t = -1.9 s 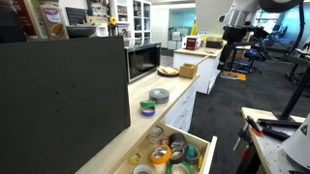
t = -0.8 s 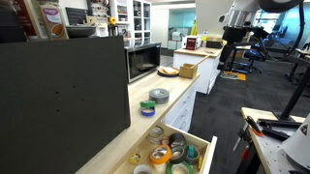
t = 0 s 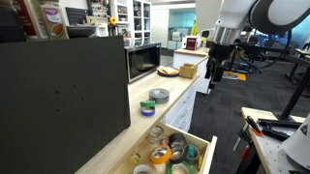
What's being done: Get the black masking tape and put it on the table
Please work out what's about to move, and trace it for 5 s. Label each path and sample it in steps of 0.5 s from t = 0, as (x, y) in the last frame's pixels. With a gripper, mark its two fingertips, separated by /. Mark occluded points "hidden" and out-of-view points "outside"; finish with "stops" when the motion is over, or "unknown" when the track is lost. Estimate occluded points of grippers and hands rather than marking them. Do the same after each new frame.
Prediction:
gripper: (206, 78)/(210, 88) (196, 96)/(203, 109) (195, 96)/(203, 108) (194, 110)/(202, 123) (185, 126)/(194, 140) (174, 136)/(185, 151) (172, 143)/(182, 156) (176, 148)/(186, 161) (179, 152)/(189, 165) (181, 157)/(187, 164) (183, 160)/(185, 162)

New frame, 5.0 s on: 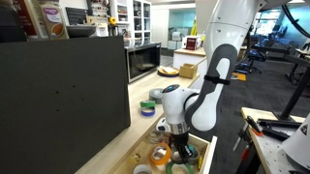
black tape roll: (178, 155) (180, 147) (183, 130) (176, 110) (168, 102) (159, 97) (153, 94) (149, 98) (148, 100) stops
gripper: (183, 160)/(185, 162) (187, 153)/(189, 154) (190, 135)/(191, 137) (181, 115)/(183, 116) (173, 104)/(174, 106) (161, 101)/(161, 103) (152, 98)/(152, 100) (149, 102)/(148, 103) (145, 99)/(144, 104) (146, 88)/(144, 97) (159, 88)/(160, 98)

